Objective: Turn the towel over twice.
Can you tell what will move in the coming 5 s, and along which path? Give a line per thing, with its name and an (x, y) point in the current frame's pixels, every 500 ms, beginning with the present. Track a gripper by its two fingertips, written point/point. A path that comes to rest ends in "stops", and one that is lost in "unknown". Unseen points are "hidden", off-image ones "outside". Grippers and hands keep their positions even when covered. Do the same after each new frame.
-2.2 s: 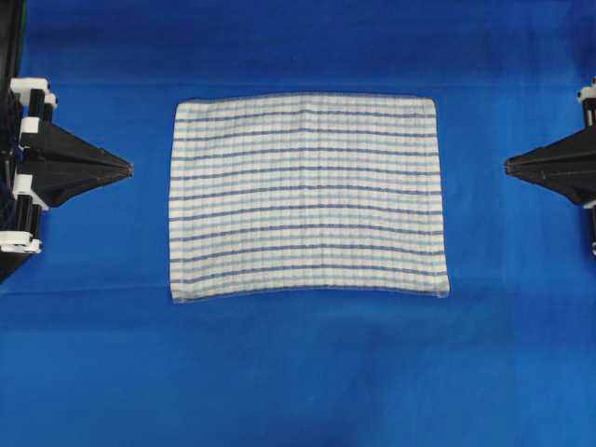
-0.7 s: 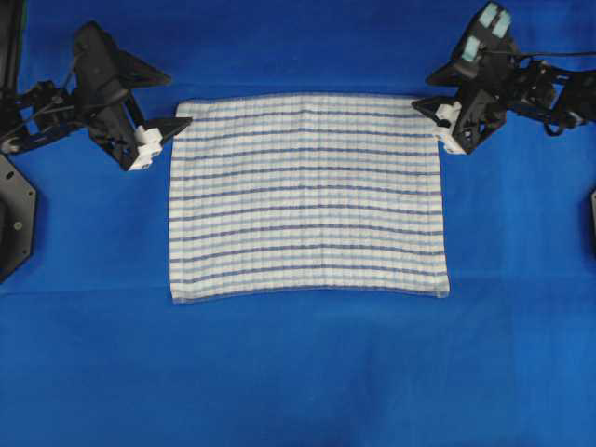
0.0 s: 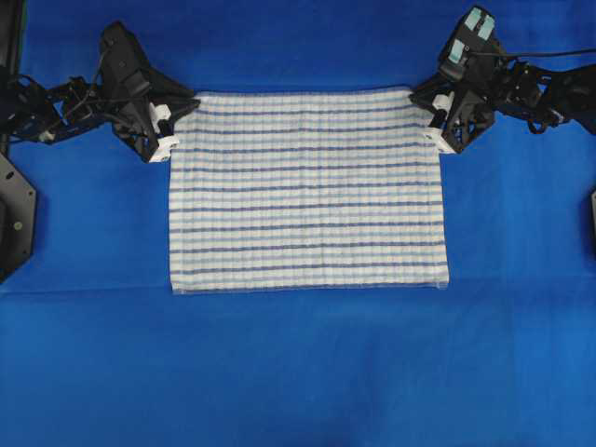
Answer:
blue-striped white towel: (306, 190) (306, 190) (309, 123) (305, 49) (301, 18) (304, 30) (308, 94) (309, 152) (309, 171) (309, 177) (308, 185)
robot's left gripper: (185, 95)/(189, 102) (187, 92)/(189, 96) (190, 18)/(193, 23) outside outside outside (178, 98)/(179, 104) (179, 213)/(179, 219) (190, 246)/(189, 251) (195, 249)/(194, 254) (198, 217)/(188, 280)
robot's right gripper: (415, 105)/(424, 89) (415, 101)/(424, 87) (432, 31)/(443, 17) outside outside outside (442, 128)/(446, 108) (439, 233)/(441, 214) (435, 256)/(436, 237) (441, 256)/(442, 238) (434, 274)/(437, 220)

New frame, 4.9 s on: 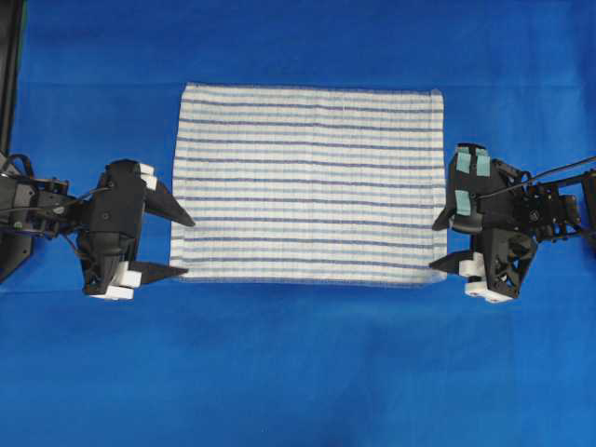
blue-striped white towel: (308, 185) (308, 185) (308, 185) (308, 185) (308, 185) (308, 185) (308, 184) (307, 162) (307, 102) (307, 35) (304, 17)
robot's left gripper: (199, 223)/(191, 277) (189, 201)/(179, 265) (158, 145)/(152, 217) (167, 111)/(173, 177) (187, 61)/(206, 115) (203, 60)/(224, 105) (208, 85)/(210, 89) (212, 61)/(213, 65) outside outside outside
robot's right gripper: (435, 275)/(438, 219) (435, 260)/(434, 200) (461, 219)/(459, 151) (443, 171)/(454, 110) (429, 115)/(452, 69) (424, 118)/(448, 79) (426, 105)/(435, 90) (422, 87)/(432, 71) outside outside outside

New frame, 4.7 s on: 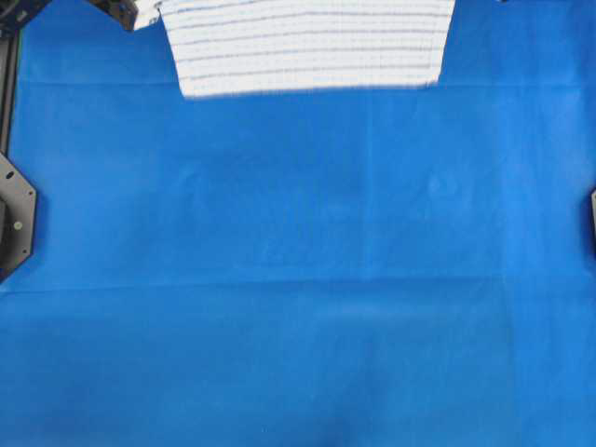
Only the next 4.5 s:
blue-striped white towel: (309, 20) (301, 15) (305, 92) (307, 144) (307, 163) (306, 171) (306, 179) stops
robot's left gripper: outside outside (180, 97)/(181, 102) (193, 200)/(192, 205) (199, 237)/(198, 242) (200, 239)/(199, 245) (205, 213)/(197, 272) (193, 183)/(187, 245) (127, 136)/(125, 201) (96, 148)/(94, 209)
robot's right gripper: outside outside (450, 107)/(458, 83) (448, 212)/(451, 189) (435, 244)/(437, 222) (431, 250)/(432, 228) (429, 267)/(432, 211) (436, 231)/(441, 169) (511, 181)/(519, 114) (542, 176)/(553, 119)

